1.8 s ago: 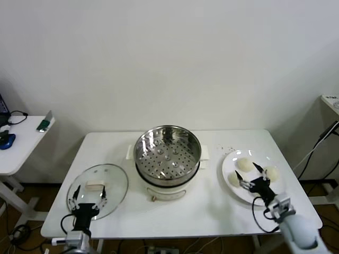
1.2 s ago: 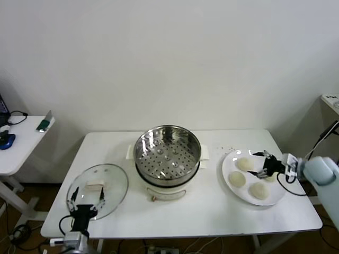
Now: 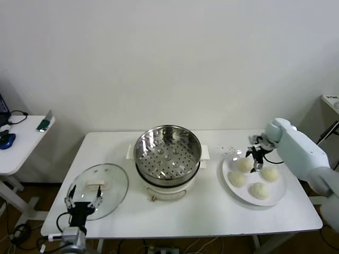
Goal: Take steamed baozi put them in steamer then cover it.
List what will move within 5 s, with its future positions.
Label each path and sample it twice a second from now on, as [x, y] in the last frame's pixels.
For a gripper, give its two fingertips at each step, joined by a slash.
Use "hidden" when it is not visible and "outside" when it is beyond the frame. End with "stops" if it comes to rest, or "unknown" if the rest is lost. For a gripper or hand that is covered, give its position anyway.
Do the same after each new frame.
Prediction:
white baozi: [245, 165] [245, 163] [245, 161] [233, 137] [197, 120] [170, 130] [166, 144] stops
robot's left gripper: [75, 186]/[98, 186] [75, 187]/[99, 188] [74, 188]/[97, 188] [72, 189]/[96, 189] [72, 192]/[96, 192] [72, 190]/[96, 190] [71, 193]/[95, 193] [70, 195]/[95, 195] [71, 194]/[96, 194] [70, 195]/[95, 196] [67, 199]/[92, 199]
robot's right gripper: [244, 157]/[248, 172] [243, 158]/[247, 171] [244, 155]/[248, 167] [225, 127]/[233, 138] [182, 114]/[195, 122] [160, 132]/[175, 134] [158, 144]/[173, 145] [156, 138]/[175, 139] [179, 120]/[196, 130] [222, 140]/[230, 157] [234, 166]/[240, 183]

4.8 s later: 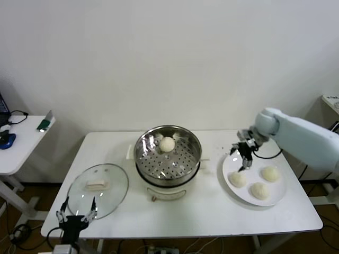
white baozi: [237, 179] [237, 179] [237, 179] [236, 166] [217, 134] [195, 135] [174, 146] [153, 156] [153, 157] stops
robot's left gripper: [68, 197]/[93, 197] [67, 199]/[93, 199] [68, 199]/[93, 200] [69, 200]/[94, 200] [76, 198]/[101, 199] [79, 197]/[104, 199] stops
robot's right gripper: [231, 158]/[238, 175] [235, 171]/[241, 188] [235, 174]/[239, 187] [234, 162]/[238, 175] [216, 125]/[218, 138] [176, 123]/[178, 136] [158, 139]/[160, 152] [153, 151]/[155, 165] [156, 147]/[160, 164] [191, 134]/[195, 151] [237, 155]/[243, 174]

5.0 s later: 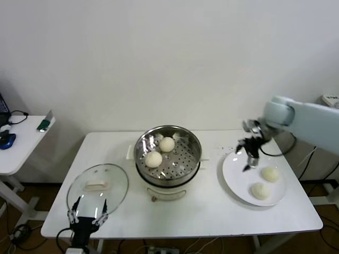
white baozi: [260, 191] [260, 191] [260, 191] [259, 187] [256, 182] [231, 148] [196, 143] [175, 159] [169, 170] stops
robot's left gripper: [80, 198]/[104, 200] [79, 200]/[103, 202] [78, 201]/[103, 203] [79, 201]/[103, 203] [78, 201]/[103, 203] [81, 201]/[105, 204] [79, 199]/[104, 201] [78, 200]/[102, 202] [78, 204]/[102, 205] stops
robot's right gripper: [237, 155]/[243, 174] [255, 176]/[262, 195] [258, 181]/[265, 199] [256, 184]/[262, 199] [251, 175]/[259, 189] [226, 138]/[239, 149] [185, 137]/[202, 140] [162, 163]/[179, 160] [160, 175]/[177, 171] [161, 169]/[182, 166] [174, 144]/[194, 148]

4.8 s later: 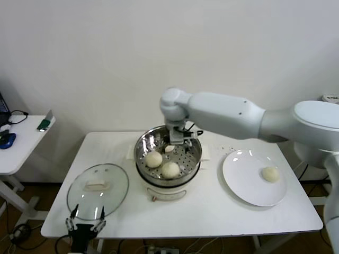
white baozi: [270, 174] [270, 174] [270, 174] [270, 174] [270, 174] [266, 171] [253, 153] [239, 135] [217, 122] [193, 135] [183, 148]
robot's left gripper: [78, 205]/[102, 207] [77, 206]/[102, 207] [75, 204]/[100, 206] [75, 207]/[100, 209] [76, 208]/[101, 210] [76, 209]/[100, 211] [76, 209]/[101, 211] [80, 210]/[104, 212] [89, 206]/[113, 210] [93, 205]/[117, 210] [88, 203]/[112, 207]
robot's right gripper: [164, 155]/[185, 155] [201, 131]/[217, 144] [247, 145]/[257, 161] [265, 161]/[273, 178] [266, 164]/[273, 181] [266, 167]/[272, 182] [267, 167]/[272, 179] [250, 142]/[254, 155] [216, 114]/[218, 128] [191, 128]/[193, 142] [180, 143]/[182, 156]

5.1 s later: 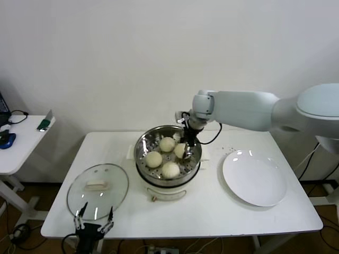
robot's left gripper: [87, 203]/[111, 207] [87, 203]/[111, 207] [85, 201]/[109, 205] [82, 200]/[107, 204] [78, 194]/[103, 198] [75, 187]/[97, 195] [85, 180]/[95, 193] [96, 175]/[99, 188] [95, 171]/[97, 183] [95, 169]/[97, 178] [94, 173]/[94, 175]
robot's right gripper: [180, 144]/[182, 158] [181, 146]/[184, 161] [182, 137]/[184, 154] [187, 120]/[185, 138] [204, 112]/[192, 127] [233, 125]/[216, 133] [254, 147]/[236, 151] [256, 156]/[238, 160] [255, 158]/[236, 162] [253, 161]/[235, 166] [251, 162]/[234, 167]

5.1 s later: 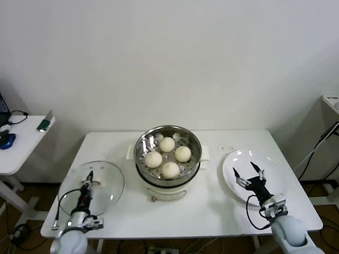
glass lid with white handle: [91, 189] [75, 187] [98, 172] [120, 157] [141, 145] [156, 148] [169, 150] [168, 152] stops
robot's left gripper: [93, 173]/[93, 174] [78, 169]/[78, 170] [70, 151]/[71, 152] [106, 134]/[107, 136] [138, 126]/[139, 127] [163, 128]/[163, 130] [167, 129]/[167, 131] [166, 131]/[166, 133] [166, 133]/[166, 134] [166, 132]/[166, 138] [162, 130]/[163, 145]
robot's right gripper: [252, 162]/[234, 167] [252, 160]/[235, 165] [251, 158]/[233, 164] [247, 156]/[230, 161] [248, 155]/[232, 161] [248, 156]/[231, 161] [248, 155]/[231, 161] [248, 155]/[232, 160] [249, 154]/[232, 159] [249, 153]/[232, 159] [252, 153]/[235, 158]

